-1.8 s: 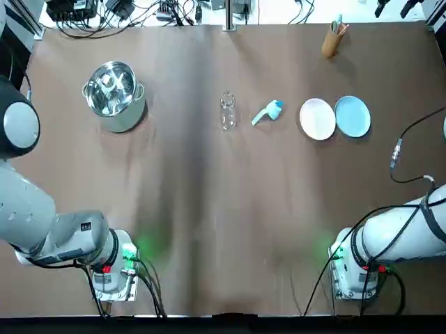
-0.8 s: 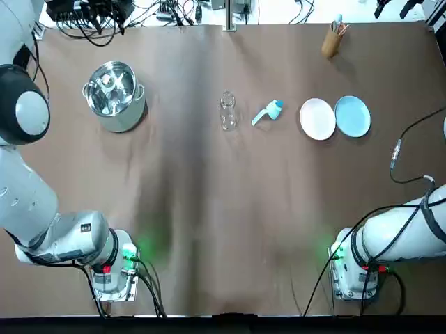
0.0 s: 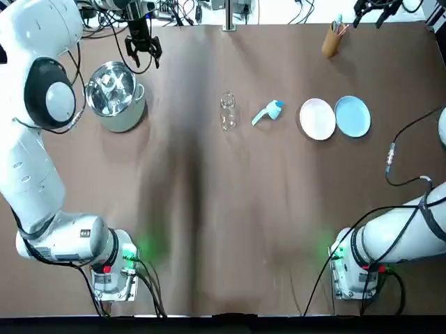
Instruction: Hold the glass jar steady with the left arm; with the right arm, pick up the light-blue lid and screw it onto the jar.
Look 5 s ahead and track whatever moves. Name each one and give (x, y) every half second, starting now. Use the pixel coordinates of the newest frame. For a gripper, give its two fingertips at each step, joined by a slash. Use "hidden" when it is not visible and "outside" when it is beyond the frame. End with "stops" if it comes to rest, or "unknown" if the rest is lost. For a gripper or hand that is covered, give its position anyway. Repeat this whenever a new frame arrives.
left gripper: (138, 67)/(157, 68) (156, 64)/(174, 60) (175, 60)/(190, 55) (196, 59)/(203, 54) (213, 69)/(213, 55) (218, 84)/(220, 62) (214, 105)/(218, 82) (212, 122)/(217, 98) (216, 125)/(221, 102) (215, 130)/(220, 107) (216, 131)/(220, 108)
right gripper: (355, 26)/(378, 27) (335, 38)/(356, 42) (317, 47)/(335, 56) (304, 55)/(317, 65) (293, 69)/(303, 76) (285, 81)/(294, 86) (278, 92)/(288, 97) (273, 101)/(282, 107) (272, 103)/(281, 110) (271, 104)/(281, 111) (269, 106)/(279, 113)

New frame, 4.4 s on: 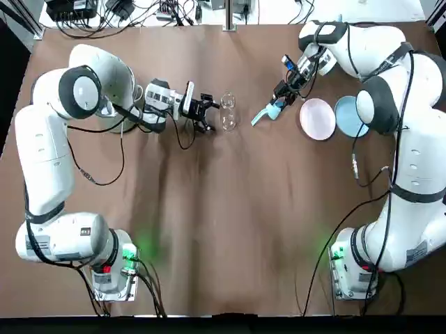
clear glass jar: (228, 111) (228, 111) (228, 111) (228, 111) (229, 110) (231, 109) (231, 107) (231, 106) stops
light-blue lid with handle: (270, 111) (270, 111) (270, 111) (269, 111) (273, 100) (279, 83) (286, 63) (281, 55) (269, 56) (255, 57) (242, 65)
left gripper: (215, 130)/(220, 106) (216, 130)/(220, 107) (217, 131)/(220, 109) (221, 128)/(223, 105) (225, 126)/(226, 104) (229, 125)/(229, 104) (232, 126)/(231, 104) (233, 125)/(233, 105) stops
right gripper: (271, 104)/(281, 111) (270, 106)/(279, 112) (268, 108)/(278, 114) (269, 108)/(277, 114) (273, 98)/(281, 104) (279, 81)/(288, 87) (284, 59)/(296, 68) (278, 51)/(292, 61) (264, 52)/(278, 63) (250, 53)/(264, 65) (236, 60)/(250, 72)

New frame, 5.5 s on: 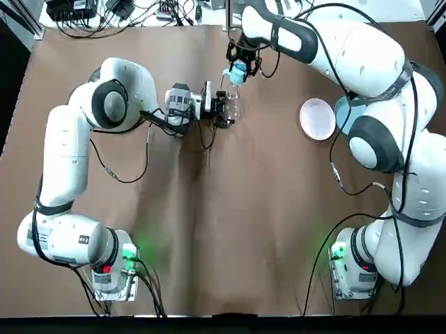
light-blue lid with handle: (236, 74) (233, 76) (231, 79) (232, 83) (233, 86) (232, 88) stops
right gripper: (230, 70)/(245, 81) (227, 74)/(242, 80) (225, 77)/(240, 81) (227, 80)/(241, 82) (229, 83)/(242, 84) (227, 85)/(241, 86) stops

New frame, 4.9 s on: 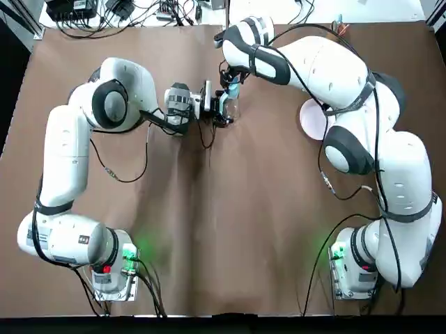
right gripper: (226, 88)/(240, 88) (226, 88)/(240, 88) (226, 87)/(240, 88) (225, 86)/(240, 87) (226, 86)/(240, 87) (226, 85)/(240, 88) (226, 83)/(239, 90) (226, 80)/(238, 91) (227, 78)/(238, 91) (229, 76)/(237, 90) (230, 75)/(237, 89)

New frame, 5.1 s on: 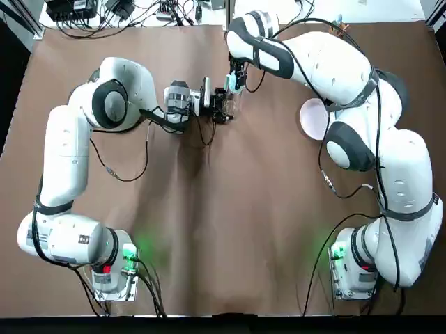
left gripper: (233, 118)/(233, 102) (233, 118)/(233, 102) (233, 118)/(233, 102) (233, 119)/(233, 103) (233, 120)/(233, 104) (233, 120)/(233, 104) (232, 119)/(233, 104) (230, 118)/(232, 103) (229, 116)/(230, 101) (223, 112)/(222, 90) (216, 104)/(216, 83)
right gripper: (231, 74)/(237, 89) (235, 68)/(242, 88) (236, 67)/(242, 86) (237, 68)/(244, 87) (243, 66)/(252, 85) (260, 51)/(272, 68) (280, 38)/(296, 52) (310, 28)/(329, 37) (337, 19)/(359, 24) outside outside

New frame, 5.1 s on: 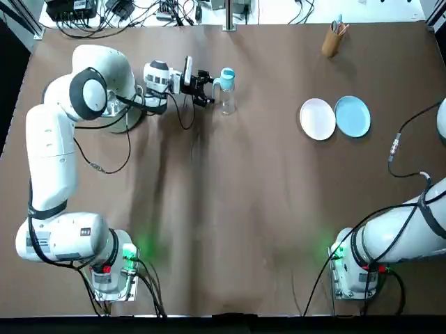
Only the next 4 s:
left gripper: (214, 102)/(215, 81) (207, 92)/(209, 77) (197, 78)/(198, 68) (187, 57)/(186, 47) (178, 41)/(179, 36) (154, 39)/(162, 39) (128, 39)/(142, 44) (106, 35)/(125, 40) (89, 28)/(112, 26)

